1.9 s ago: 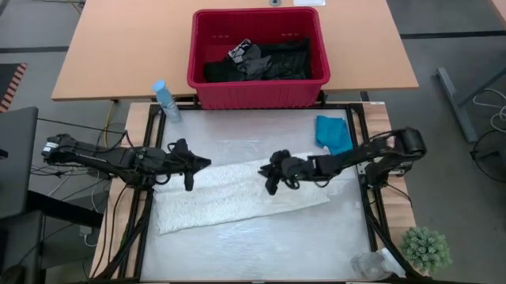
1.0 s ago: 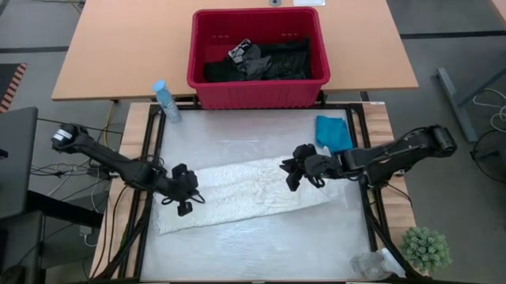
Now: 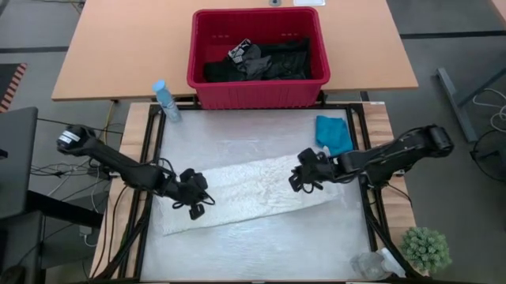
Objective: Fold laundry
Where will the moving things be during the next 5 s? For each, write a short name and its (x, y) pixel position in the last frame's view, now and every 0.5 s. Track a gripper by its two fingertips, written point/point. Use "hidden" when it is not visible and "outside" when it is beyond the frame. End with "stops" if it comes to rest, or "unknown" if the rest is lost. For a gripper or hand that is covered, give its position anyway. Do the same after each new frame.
white lace dress: (243, 192) (243, 192) (240, 192) (234, 189) (232, 187) (232, 186) (234, 187) (239, 194) (245, 200) (250, 205) (250, 205)
robot's left gripper: (210, 197)/(210, 197) (214, 188)/(214, 188) (214, 190)/(214, 190) (215, 179)/(215, 179) (213, 171)/(213, 171) (196, 159)/(196, 159) (193, 158)/(193, 158) (192, 159)/(192, 159) (200, 168)/(200, 168) (229, 171)/(229, 171) (255, 156)/(255, 156)
robot's right gripper: (291, 172)/(295, 170) (301, 173)/(301, 173) (296, 164)/(296, 164) (274, 138)/(274, 138) (243, 168)/(243, 167) (204, 195)/(204, 195) (196, 210)/(196, 210) (225, 228)/(225, 228) (255, 244)/(255, 244) (251, 232)/(251, 232) (266, 232)/(266, 232)

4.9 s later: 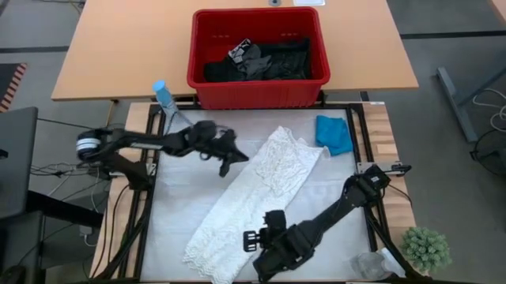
white lace dress: (250, 205) (250, 205) (250, 205) (250, 205) (250, 205) (250, 205) (238, 200) (225, 197) (221, 197) (223, 197) (230, 194)
robot's left gripper: (249, 159)/(249, 159) (276, 144)/(276, 144) (278, 138)/(278, 138) (270, 142)/(270, 142) (255, 165)/(255, 165) (254, 164)/(254, 164) (233, 161)/(233, 161) (206, 159)/(206, 159) (213, 179)/(213, 179) (221, 213)/(221, 213) (223, 223)/(223, 223)
robot's right gripper: (261, 231)/(262, 231) (278, 243)/(278, 243) (279, 246)/(280, 246) (280, 244)/(280, 244) (280, 245)/(280, 245) stops

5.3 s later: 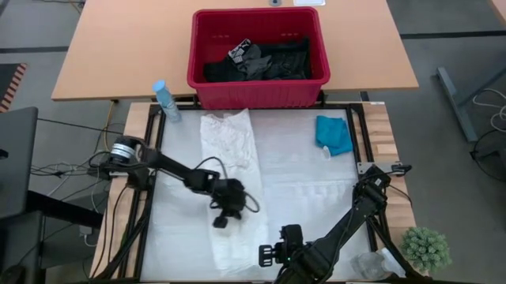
white lace dress: (234, 192) (257, 178) (258, 178) (258, 178) (256, 179) (255, 187) (256, 197) (256, 196) (256, 196) (253, 191) (249, 187)
robot's left gripper: (241, 217)/(241, 217) (277, 184)/(277, 184) (257, 139)/(257, 139) (223, 130)/(223, 130) (206, 144)/(206, 144) (205, 167)/(205, 167) (205, 190)/(205, 190) (202, 185)/(202, 185) (198, 184)/(198, 184) (196, 180)/(196, 180) (189, 188)/(189, 188)
robot's right gripper: (277, 246)/(277, 246) (278, 248)/(279, 248) (278, 247)/(278, 246) (276, 246)/(276, 246) (274, 247)/(275, 247) (277, 242)/(278, 242) (298, 257)/(298, 257) (307, 251)/(307, 251) (326, 242)/(326, 242) (314, 216)/(315, 216) (319, 211)/(319, 211)

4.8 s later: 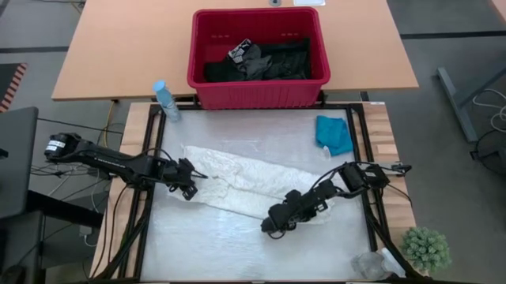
white lace dress: (250, 186) (248, 189) (247, 191) (248, 191) (248, 192) (248, 192) (248, 192) (246, 191) (243, 188) (236, 187) (226, 187)
robot's left gripper: (190, 185)/(190, 185) (195, 190)/(195, 190) (219, 178)/(219, 178) (245, 177)/(244, 181) (255, 178)/(255, 183) (255, 172)/(255, 177) (253, 173)/(254, 178) (250, 170)/(252, 177) (245, 173)/(247, 179) (245, 177)/(247, 183) (245, 184)/(246, 190)
robot's right gripper: (315, 210)/(315, 209) (322, 213)/(322, 213) (326, 209)/(329, 209) (332, 206)/(351, 208) (319, 196)/(337, 200) (319, 197)/(335, 199) (321, 198)/(327, 199) (321, 193)/(322, 193) (303, 186)/(304, 186) (286, 180)/(287, 180) (263, 185)/(264, 185)

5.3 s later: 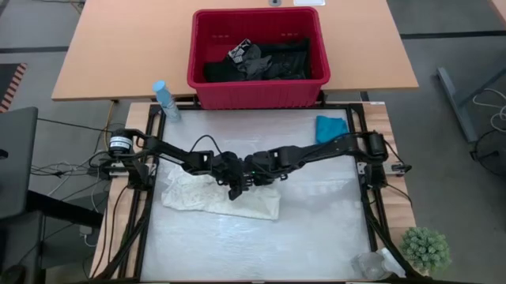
robot's left gripper: (247, 184)/(248, 190) (247, 183)/(248, 189) (246, 182)/(248, 187) (244, 179)/(245, 185) (232, 170)/(234, 177) (218, 151)/(220, 158) (199, 131)/(202, 137) stops
robot's right gripper: (254, 183)/(255, 183) (245, 185)/(249, 183) (240, 187)/(249, 183) (261, 188)/(270, 180) (269, 198)/(279, 190) (273, 188)/(283, 182) (267, 186)/(275, 179) (247, 188)/(248, 187) (237, 190)/(238, 189) (227, 196)/(228, 194) (217, 192)/(219, 187)

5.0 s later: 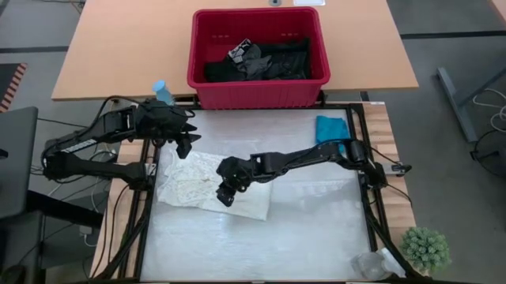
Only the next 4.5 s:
robot's left gripper: (197, 129)/(201, 135) (213, 150)/(215, 156) (219, 178)/(220, 183) (225, 179)/(228, 188) (227, 187)/(229, 192) (225, 189)/(225, 189) (222, 191)/(223, 195) (222, 180)/(223, 186) (227, 187)/(228, 193) (230, 190)/(230, 191)
robot's right gripper: (217, 192)/(219, 187) (250, 171)/(254, 166) (280, 169)/(284, 163) (290, 181)/(295, 175) (290, 185)/(296, 180) (281, 182)/(287, 177) (282, 185)/(287, 180) stops

